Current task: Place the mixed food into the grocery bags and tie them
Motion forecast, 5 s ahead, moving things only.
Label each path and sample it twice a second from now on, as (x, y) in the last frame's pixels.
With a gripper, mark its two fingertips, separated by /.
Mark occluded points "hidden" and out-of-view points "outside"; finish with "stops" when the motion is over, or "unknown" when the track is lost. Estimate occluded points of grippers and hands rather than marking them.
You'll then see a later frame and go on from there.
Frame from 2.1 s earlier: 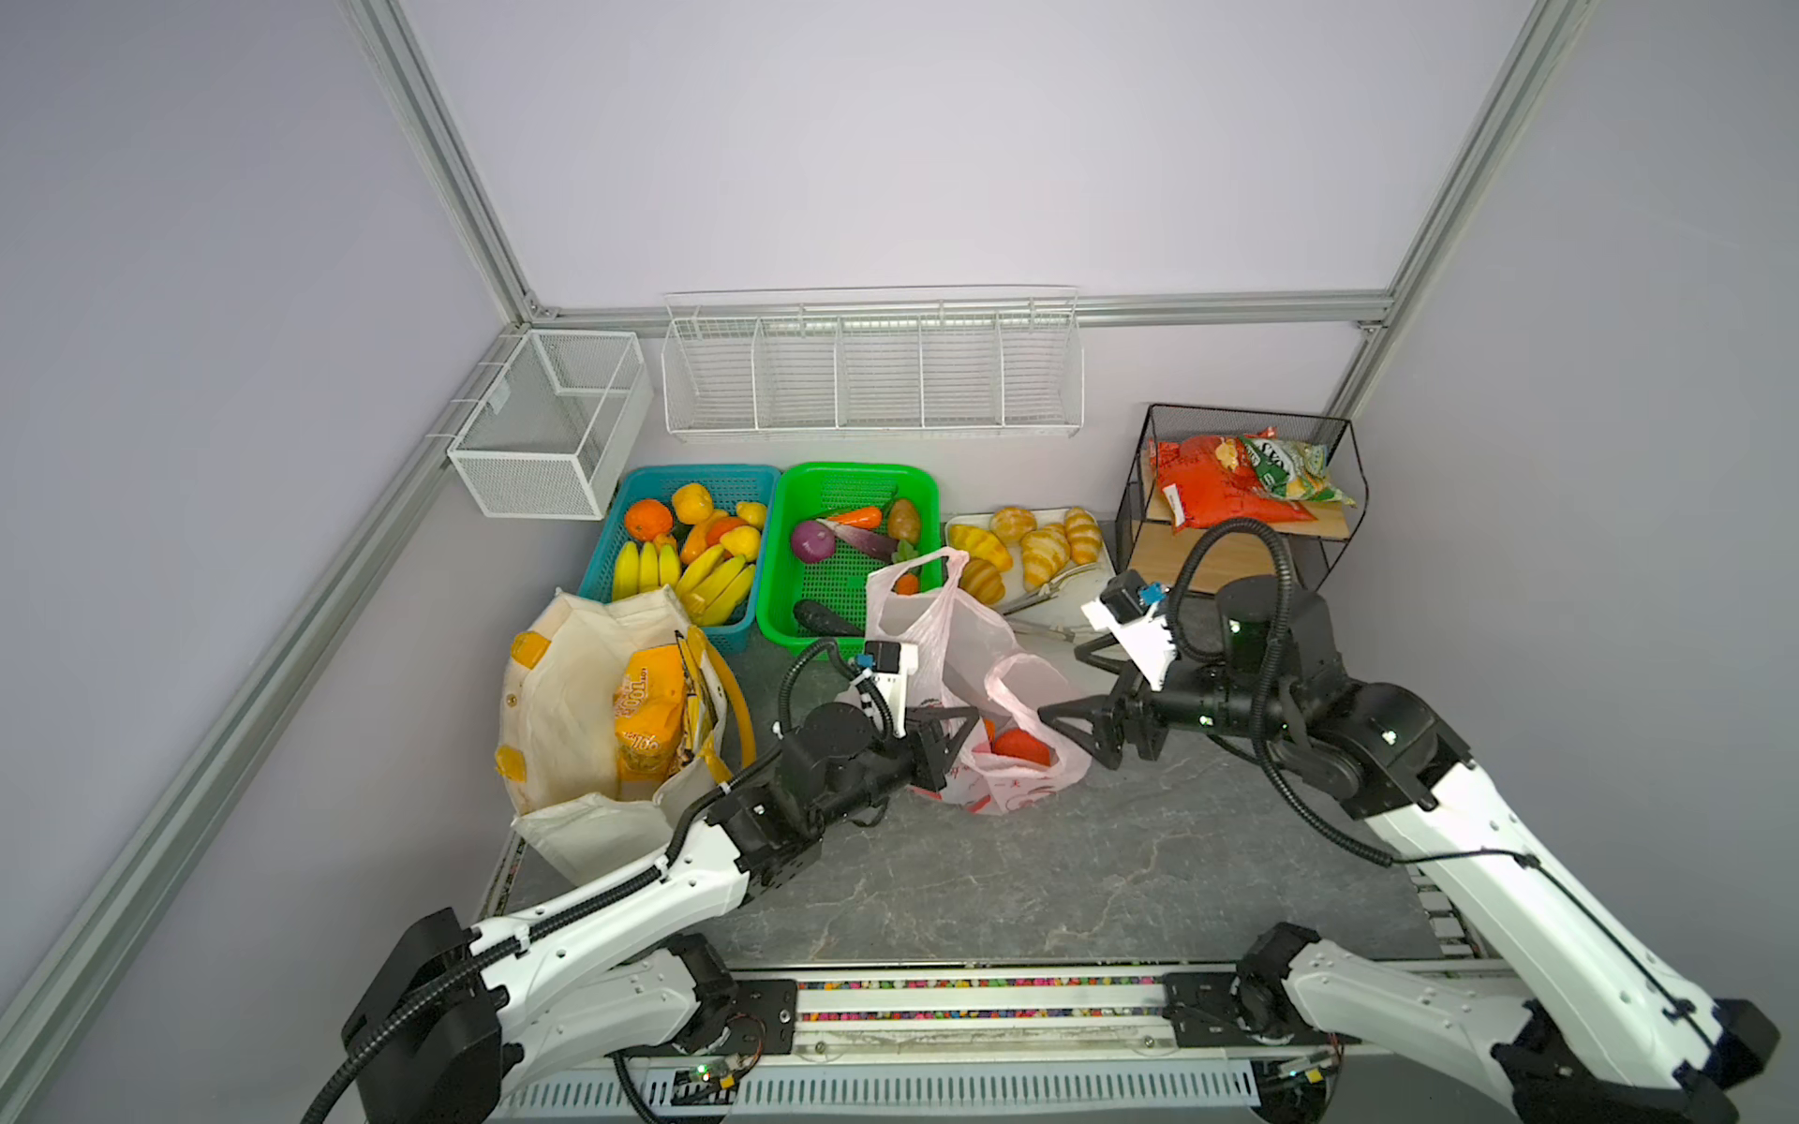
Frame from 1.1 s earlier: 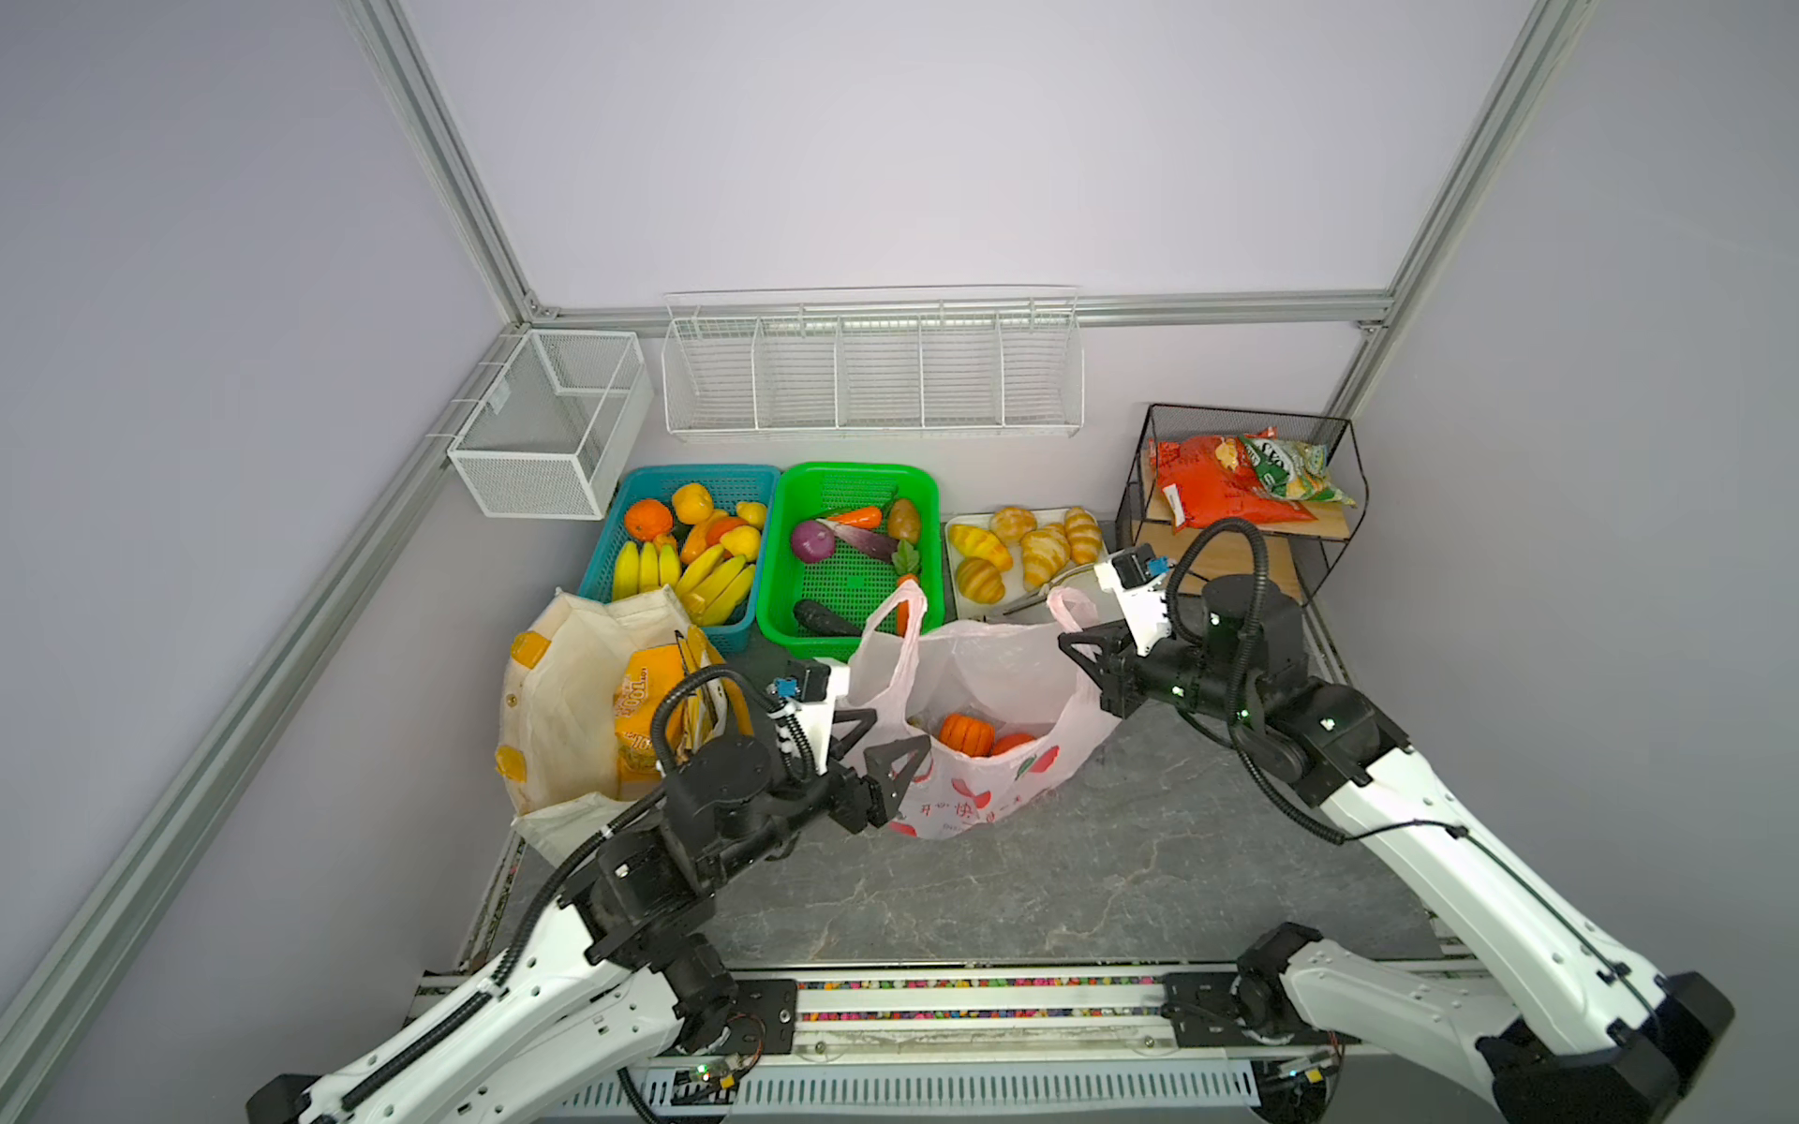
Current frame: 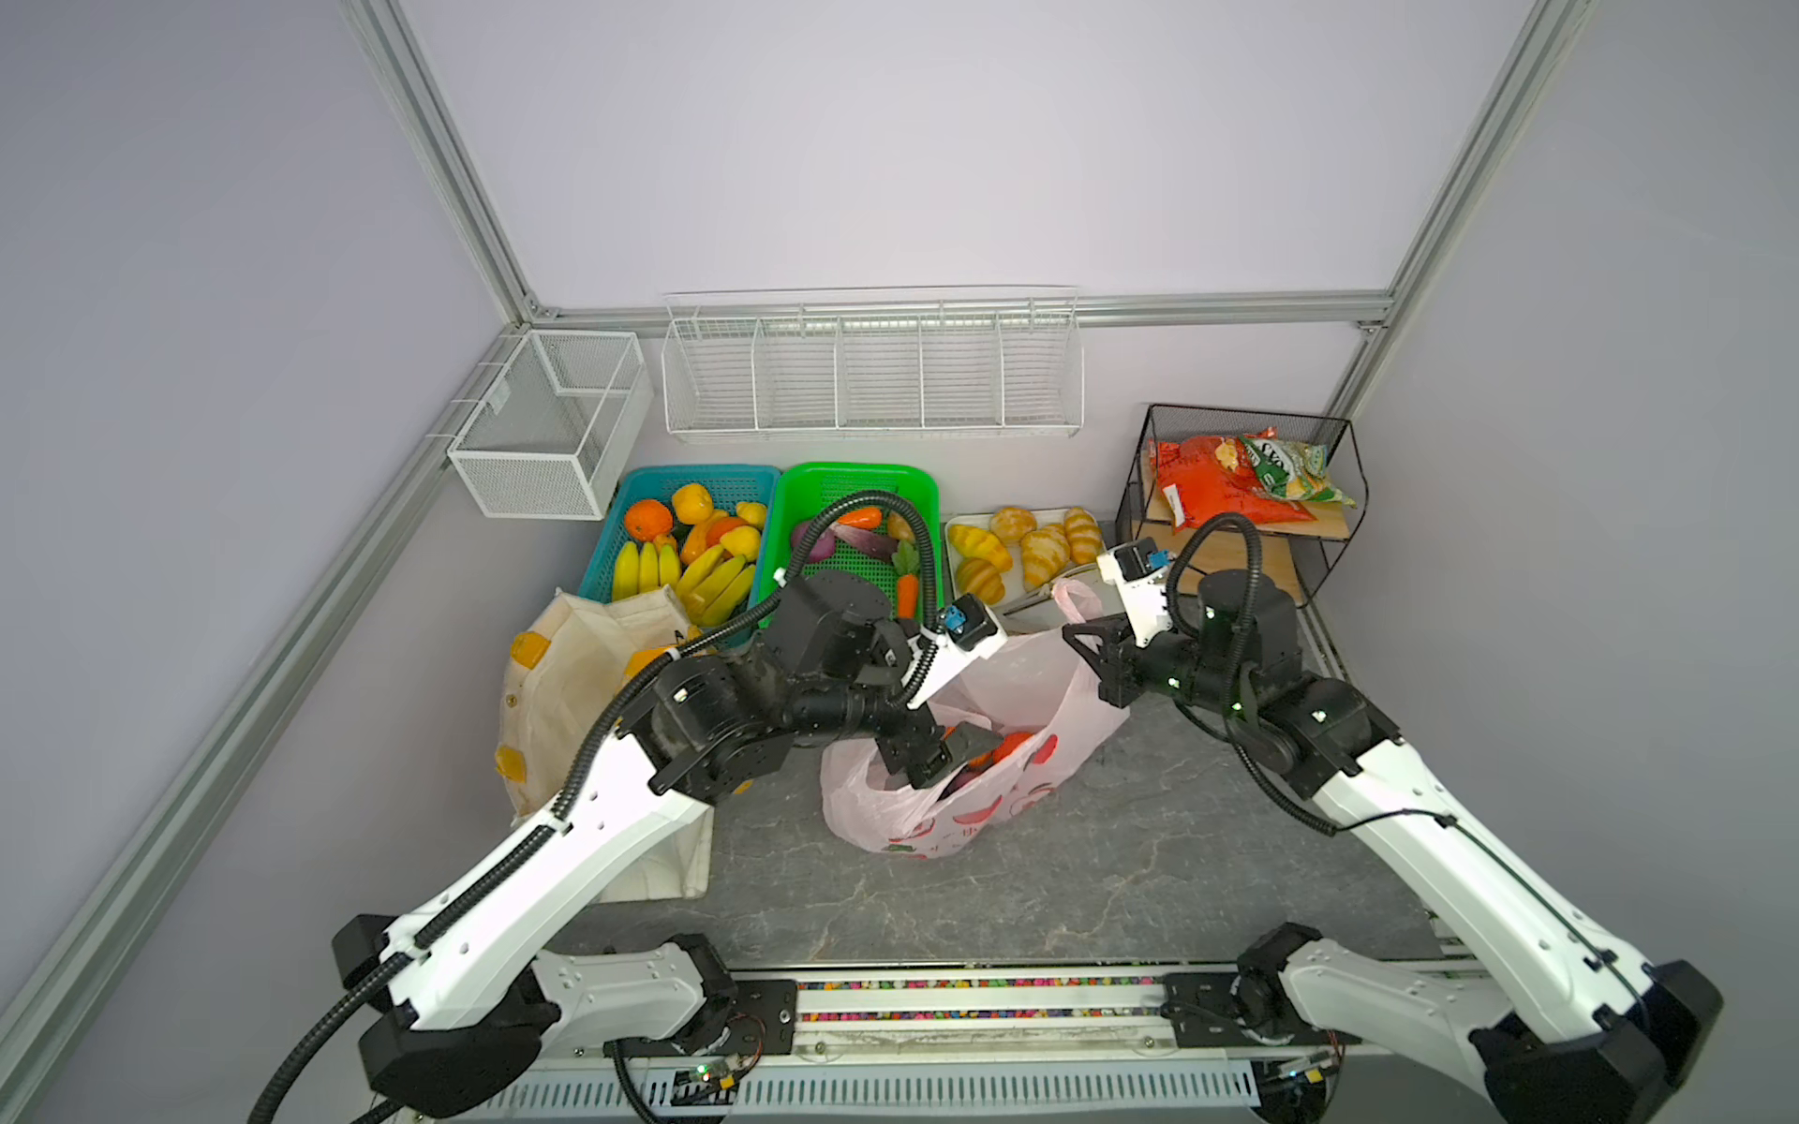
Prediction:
pink plastic grocery bag: (970, 742) (973, 742) (1029, 732) (1046, 730) (1032, 745) (1016, 757) (1000, 764) (1001, 759) (1013, 736) (1002, 719) (998, 714)
robot's left gripper: (956, 663)/(996, 739) (982, 713)/(998, 759) (986, 648)/(988, 651) (945, 582)/(947, 583) (943, 587)/(946, 588) (936, 596)/(939, 597) (932, 596)/(935, 596) (931, 595)/(933, 595) (883, 563)/(886, 563) (866, 576)/(868, 575) (877, 580)/(878, 579)
robot's right gripper: (1064, 632)/(1066, 631) (1061, 633)/(1062, 632) (1160, 611)/(1163, 610) (1169, 578)/(1178, 577) (1112, 544)/(1189, 518) (1027, 618)/(1090, 553) (1069, 739)/(1105, 659) (1051, 783)/(1064, 726) (1121, 578)/(1123, 577) (1060, 526)/(1068, 524) (1033, 514)/(1085, 490)

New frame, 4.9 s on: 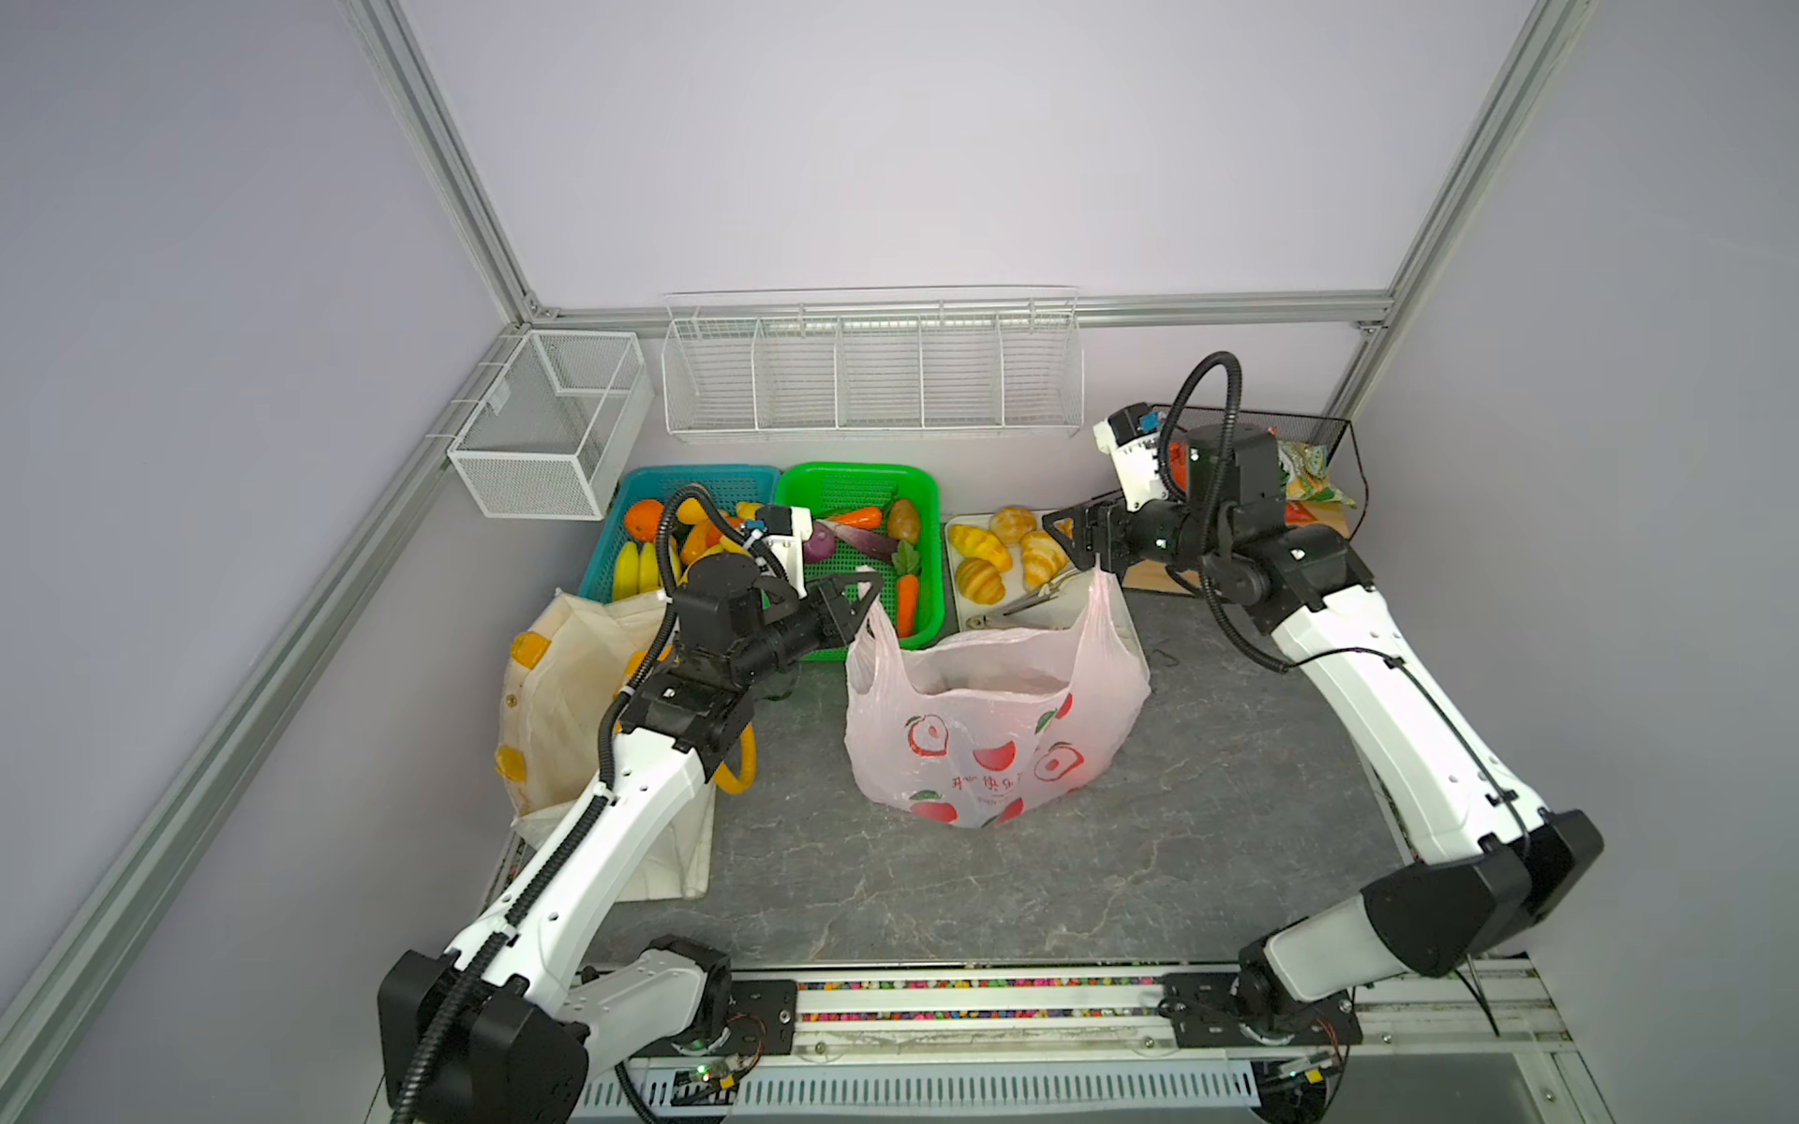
robot's left gripper: (876, 580)/(878, 579) (878, 581)/(880, 580) (886, 582)/(888, 581) (902, 594)/(903, 594) (902, 605)/(906, 603) (888, 600)/(917, 606) (920, 596)/(935, 598) (920, 599)/(922, 599) (921, 598)/(922, 598) (899, 593)/(901, 592) (900, 590)/(902, 589)
robot's right gripper: (1044, 521)/(1090, 505) (926, 625)/(972, 552) (870, 703)/(910, 645) (853, 662)/(896, 611) (896, 667)/(899, 662) (902, 686)/(905, 681) (902, 689)/(905, 684) (901, 695)/(943, 647) (884, 681)/(950, 640) (908, 698)/(935, 682) (884, 678)/(936, 632)

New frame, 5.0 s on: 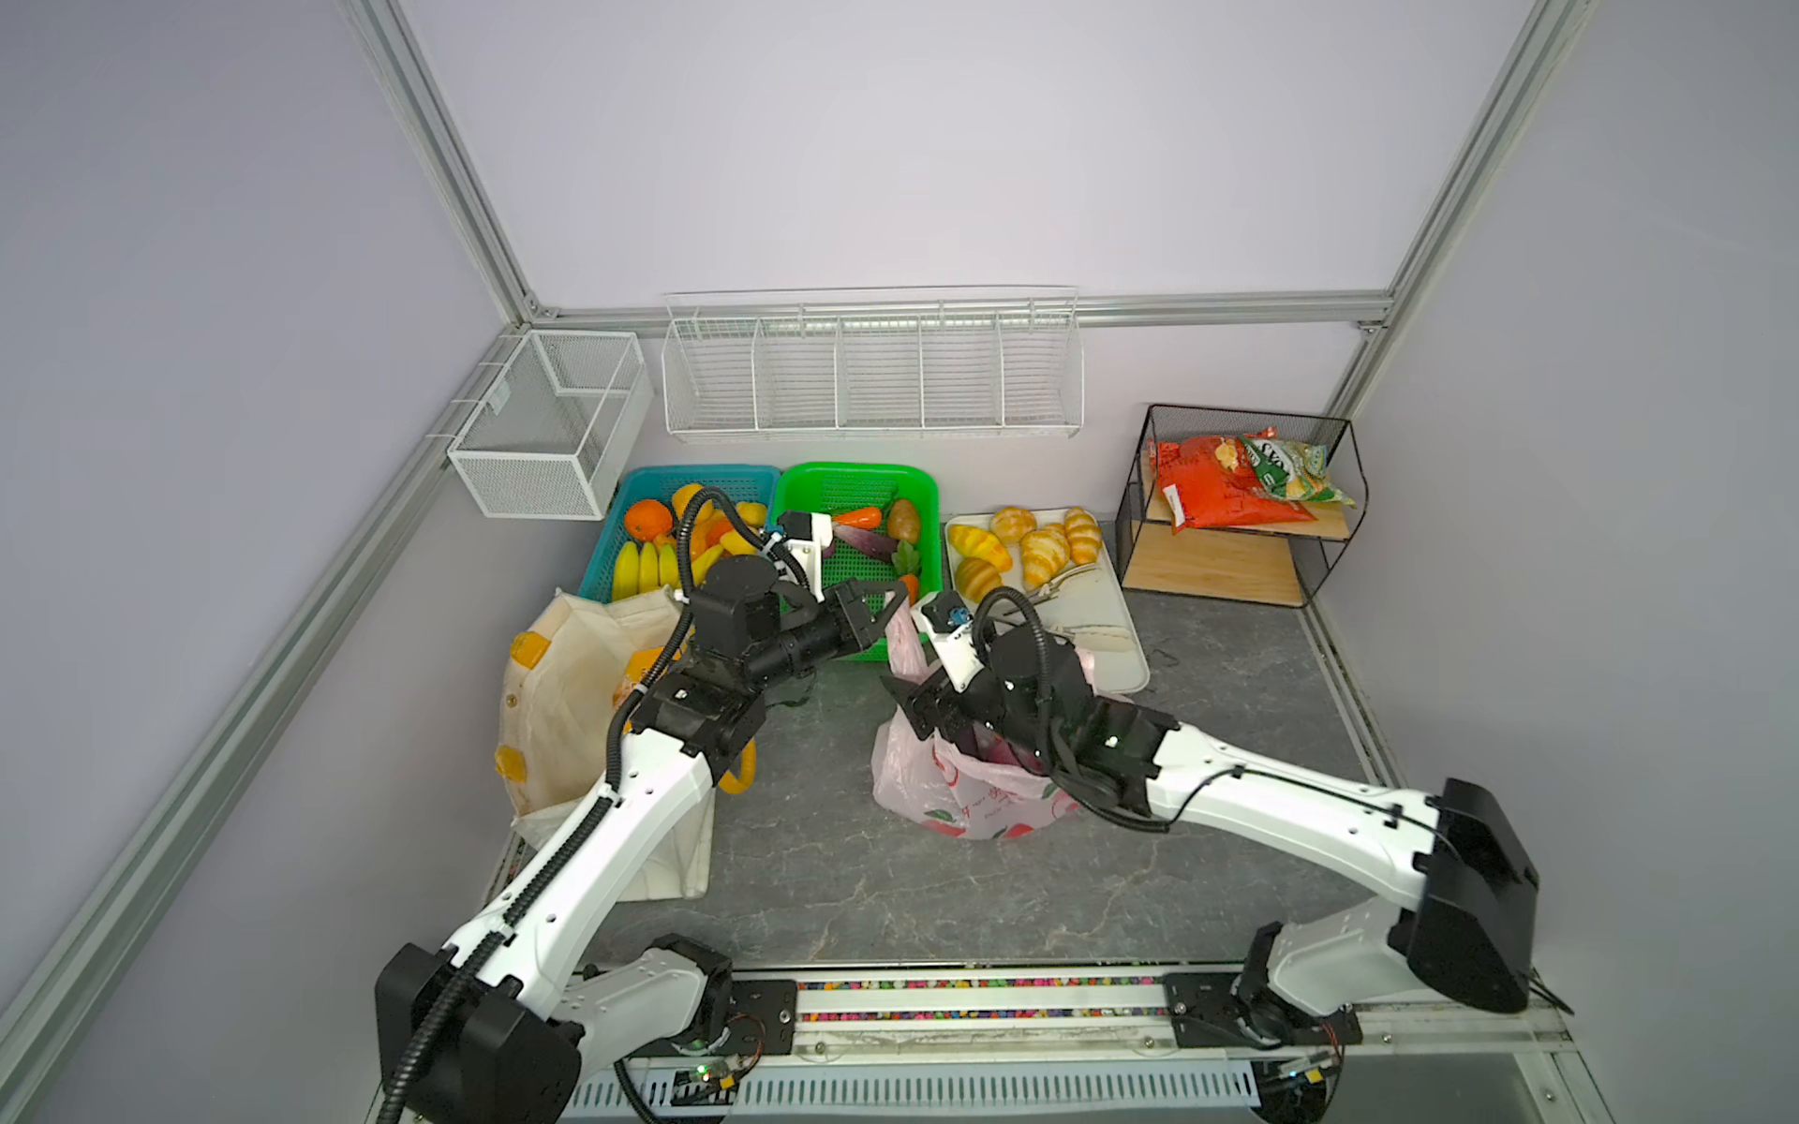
robot's left gripper: (900, 590)/(902, 589) (892, 586)/(894, 586) (891, 590)/(893, 589) (878, 590)/(891, 587) (860, 567)/(902, 592) (1047, 582)/(1078, 634) (1102, 597)/(1117, 631) (1099, 604)/(1101, 605) (1092, 592)/(1094, 592) (1074, 589)/(1076, 589) (1066, 581)/(1067, 582)
robot's right gripper: (884, 678)/(936, 632) (961, 669)/(1009, 595) (1076, 765)/(1123, 698) (1073, 716)/(1080, 707) (1073, 697)/(1077, 692) (1078, 697)/(1082, 692) (1078, 698)/(1082, 693) (1070, 705)/(1125, 667) (1052, 634)/(1117, 615) (1066, 661)/(1117, 653) (1047, 660)/(1097, 617)

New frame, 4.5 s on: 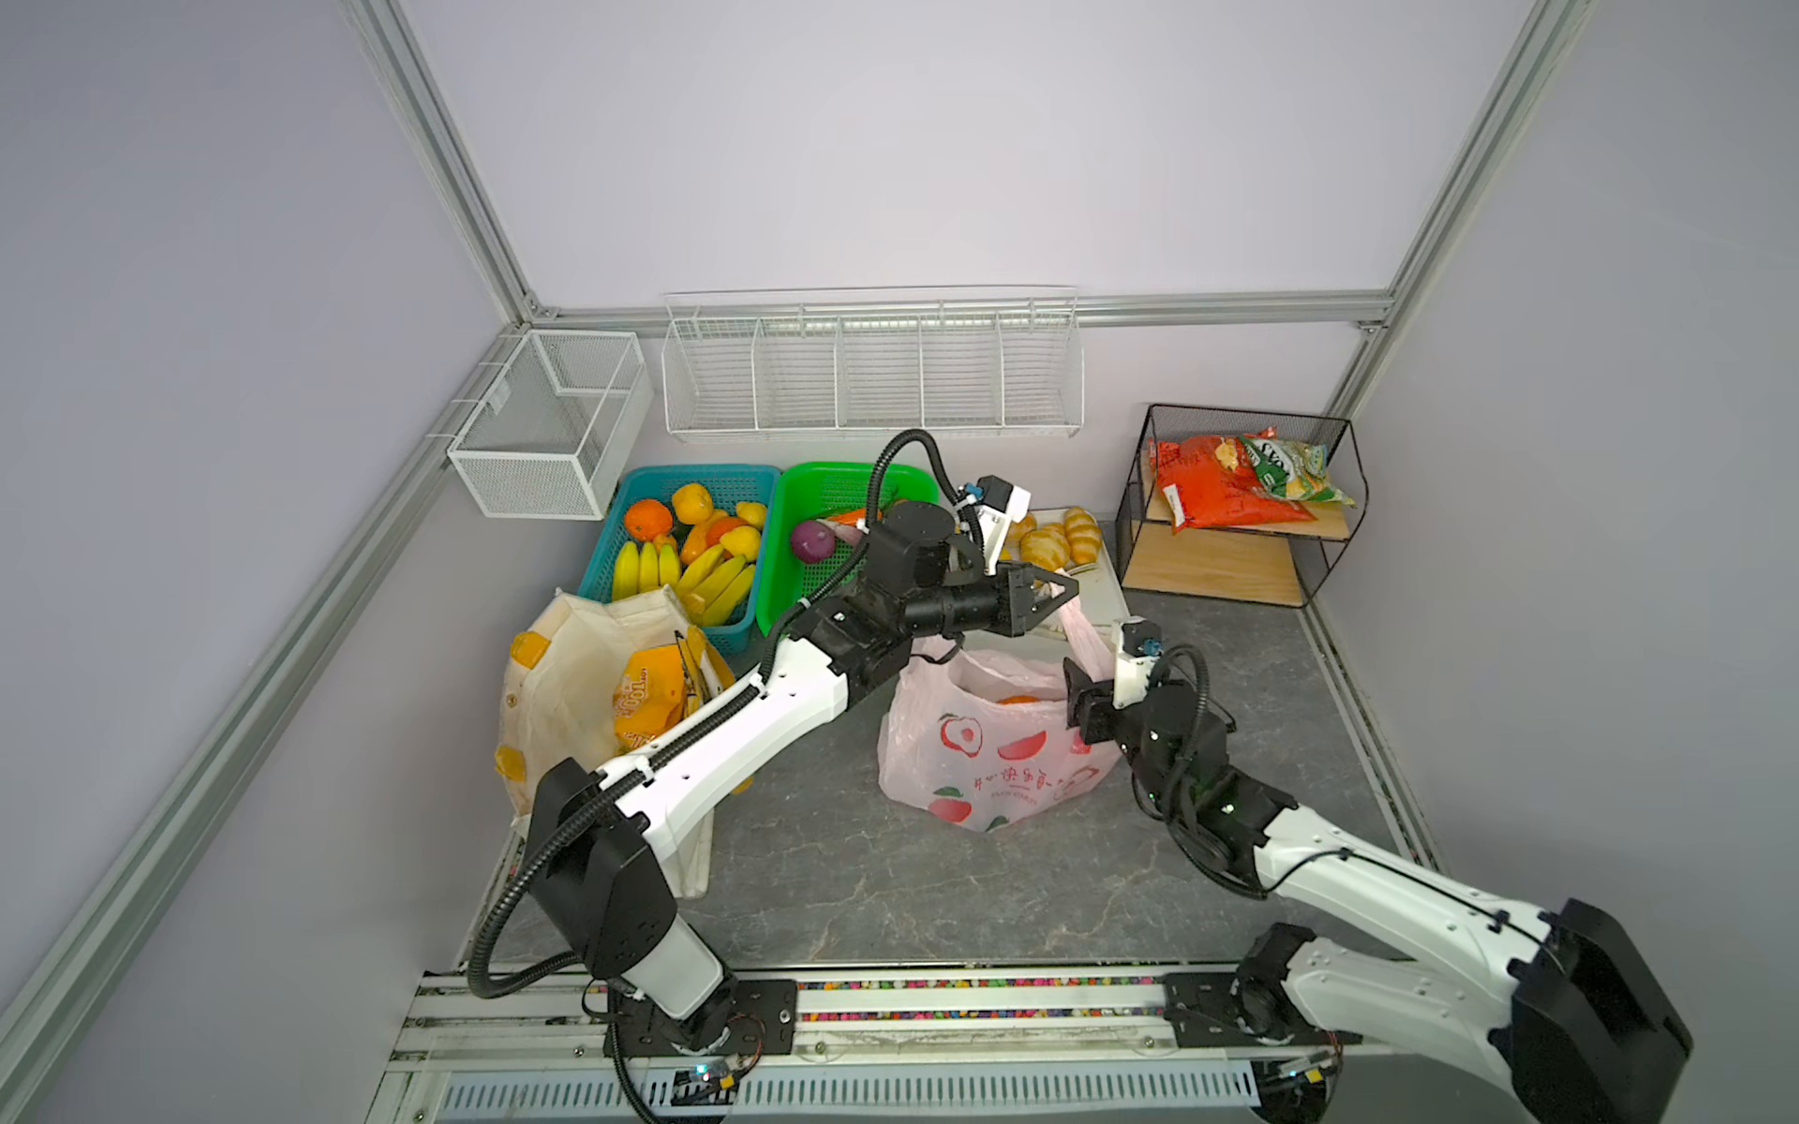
robot's left gripper: (1074, 589)/(1076, 589) (1066, 581)/(1067, 582) (1064, 583)/(1066, 583) (1042, 560)/(1072, 573) (859, 555)/(911, 593) (818, 655)/(867, 677) (865, 638)/(906, 666) (890, 622)/(917, 649) (912, 635)/(914, 637) (1013, 636)/(1014, 639) (1031, 641)/(1031, 644)
robot's right gripper: (1066, 661)/(1117, 653) (1047, 660)/(1097, 617) (1060, 637)/(1069, 619) (1063, 630)/(1064, 629) (1066, 623)/(1067, 622) (1067, 621)/(1069, 620) (1067, 621)/(1068, 620) (1067, 621)/(1068, 620) (1067, 622)/(1068, 621) (1062, 622)/(1062, 621) (1058, 633)/(1061, 625)

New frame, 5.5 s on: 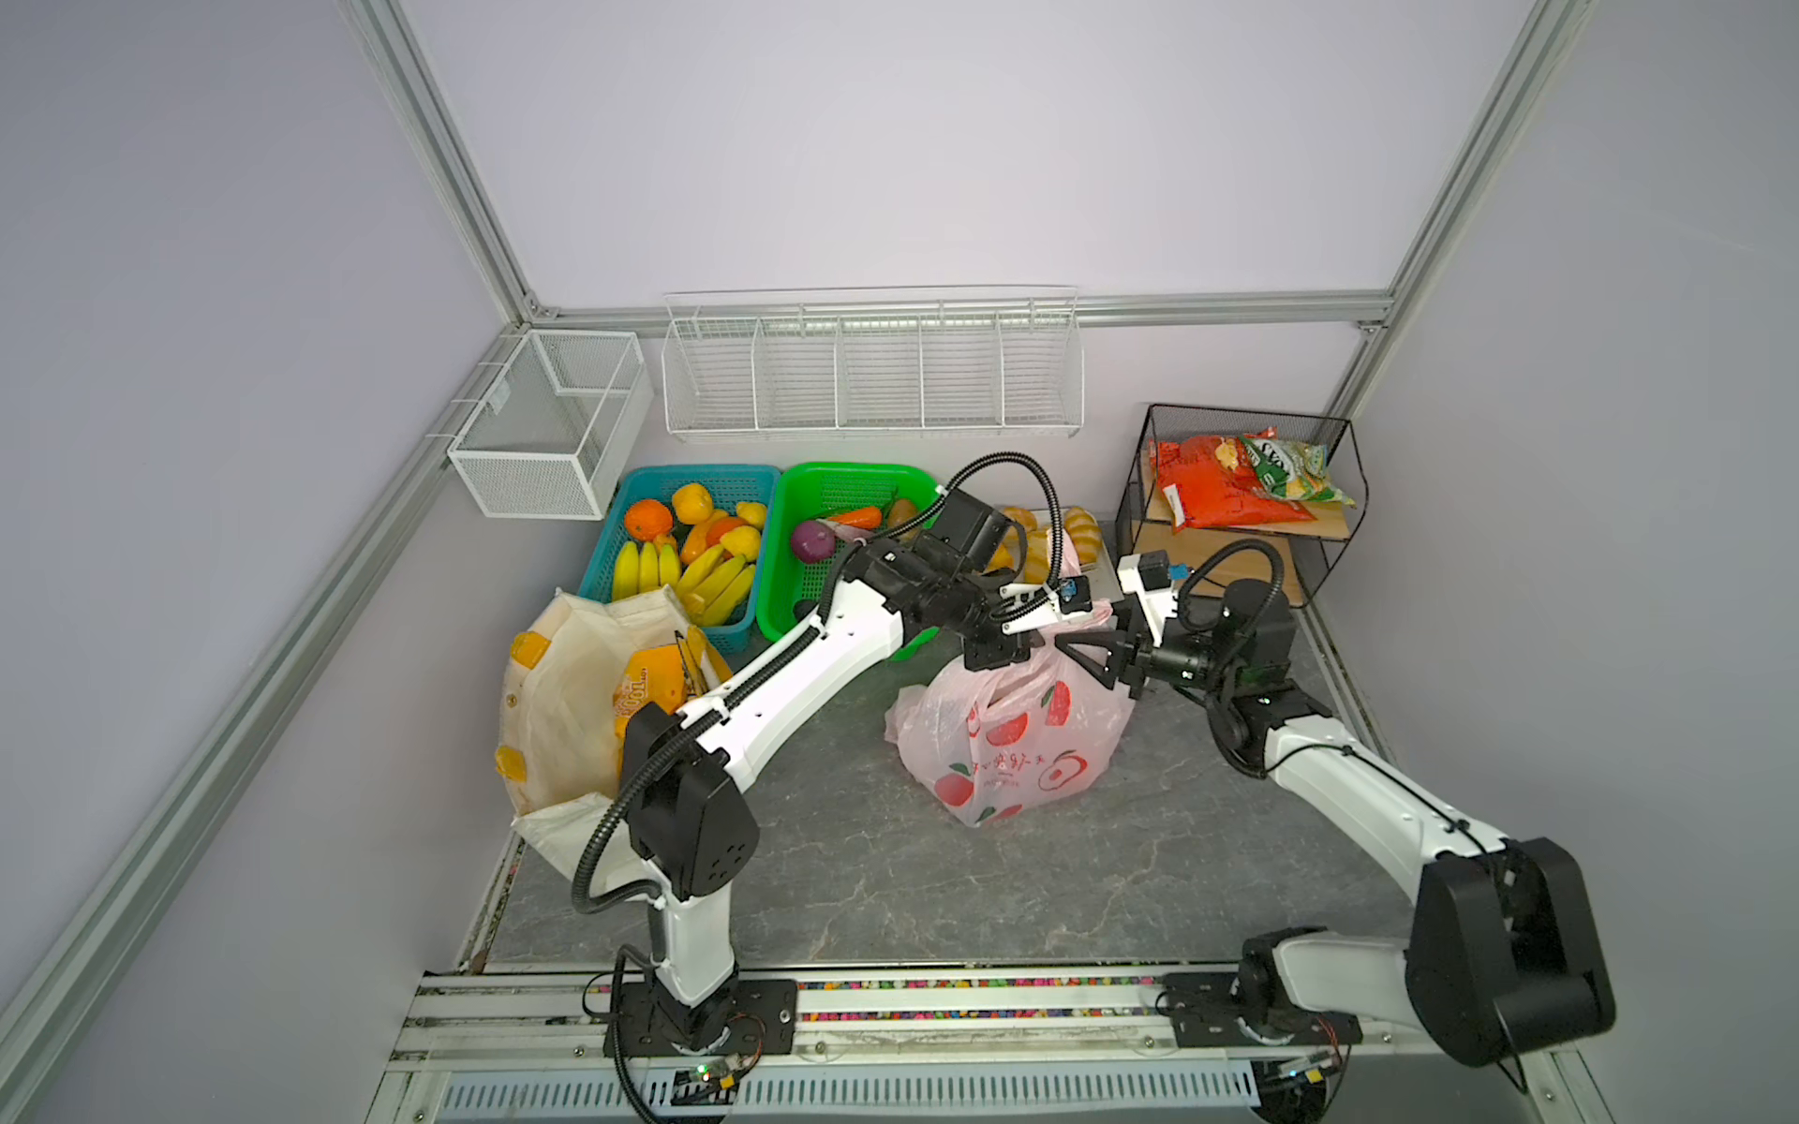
robot's left gripper: (1042, 642)/(1042, 645) (1046, 642)/(1046, 647) (1041, 633)/(1045, 666) (1032, 570)/(1046, 616) (1051, 592)/(1052, 594) (1047, 646)/(1049, 648) (1047, 647)/(1049, 648) (1052, 654)/(1053, 655) (1052, 657)/(1053, 658) (1055, 667)/(1056, 668) (1057, 675)/(1067, 684)

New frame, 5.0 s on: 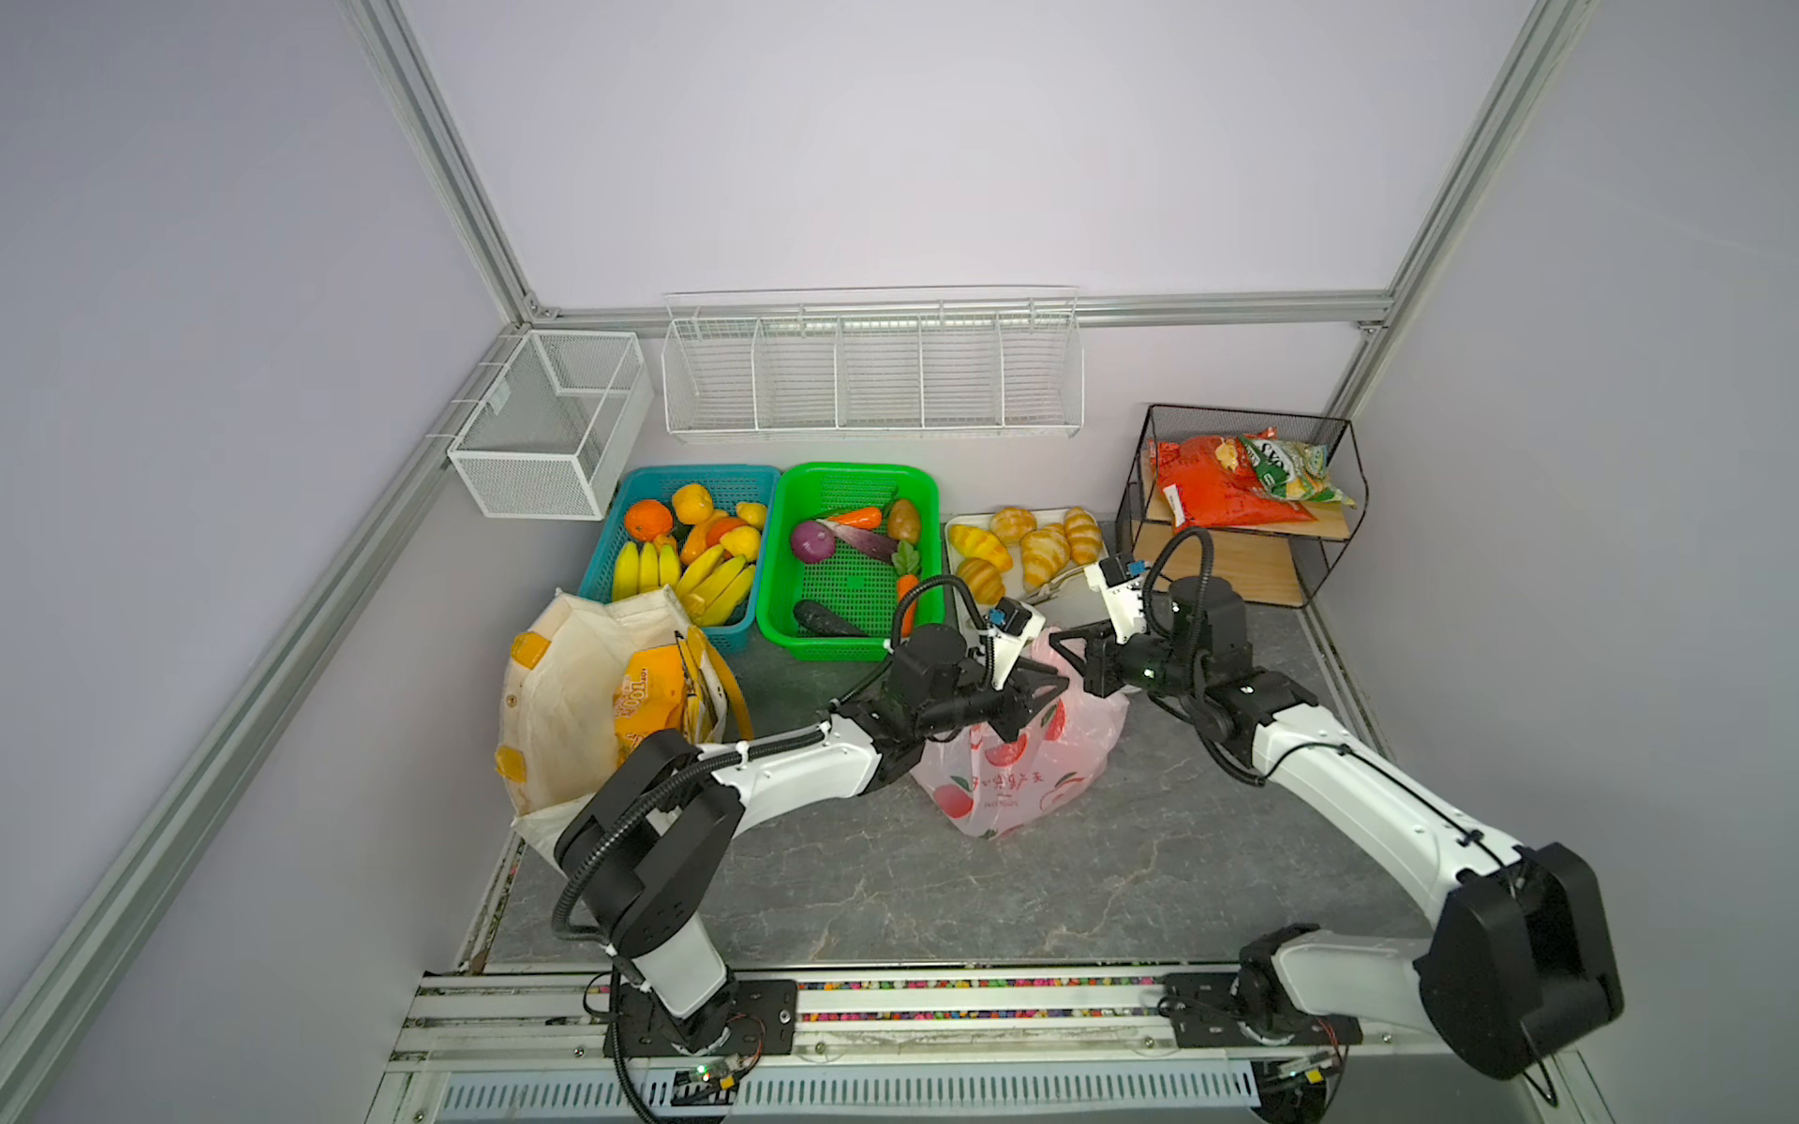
robot's left gripper: (1057, 675)/(1067, 684) (1021, 654)/(1040, 687) (997, 642)/(1022, 687) (1004, 634)/(1028, 682) (1001, 637)/(1020, 670) (1008, 643)/(1018, 658) (1022, 623)/(1046, 672) (1029, 644)/(1044, 677) (1039, 663)/(1040, 666) stops
robot's right gripper: (1049, 639)/(1052, 638) (1055, 621)/(1056, 620) (1050, 634)/(1051, 632) (1048, 636)/(1049, 634) (1048, 633)/(1049, 632) (1048, 636)/(1049, 634) (1047, 635)/(1048, 634) (1048, 635)/(1049, 633) (1047, 636)/(1051, 629) (1050, 668)/(1066, 629) (1040, 681)/(1048, 645)

